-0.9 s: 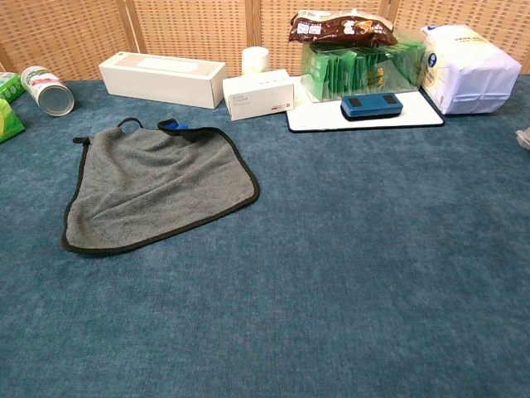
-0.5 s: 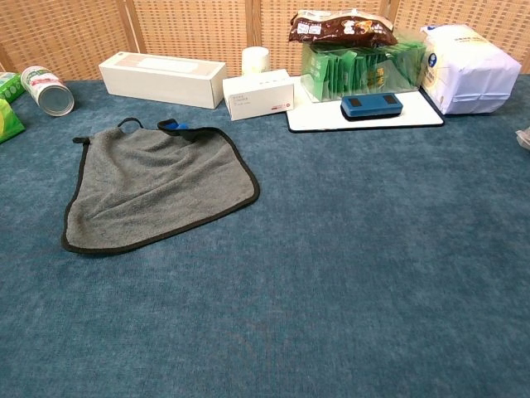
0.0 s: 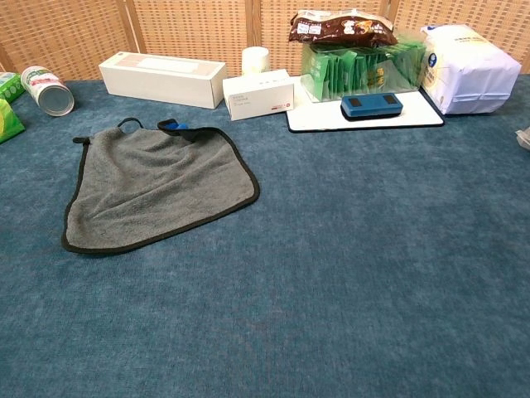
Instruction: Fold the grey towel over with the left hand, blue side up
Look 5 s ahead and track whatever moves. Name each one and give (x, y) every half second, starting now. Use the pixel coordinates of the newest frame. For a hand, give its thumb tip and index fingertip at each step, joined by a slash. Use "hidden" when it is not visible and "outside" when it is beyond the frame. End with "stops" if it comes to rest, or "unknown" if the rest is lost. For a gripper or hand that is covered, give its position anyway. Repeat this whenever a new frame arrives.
grey and blue towel: (154, 185) (154, 185) (154, 185) (154, 185) (154, 185) (154, 184) (154, 183) (154, 183) (153, 184) (148, 191) (145, 196)
left robot hand: outside (71, 129)/(113, 51) (131, 134)/(177, 76) (153, 141)/(191, 99) (168, 135)/(190, 111) (177, 129)/(179, 119) (176, 126)/(176, 117) (164, 126)/(164, 117) (150, 130)/(147, 121) (115, 153)/(112, 144) (96, 189)/(92, 177)

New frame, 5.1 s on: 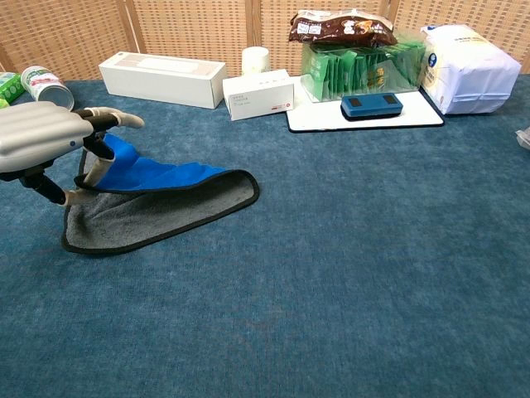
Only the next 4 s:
grey and blue towel: (144, 197) (139, 200) (135, 200) (131, 200) (127, 201) (127, 202) stops
left robot hand: (93, 196)/(88, 183) (82, 218)/(75, 207) (65, 225)/(60, 215) (55, 233)/(49, 222) (43, 233)/(36, 222) (41, 234)/(96, 171) (33, 209)/(102, 126) (18, 178)/(79, 84) outside

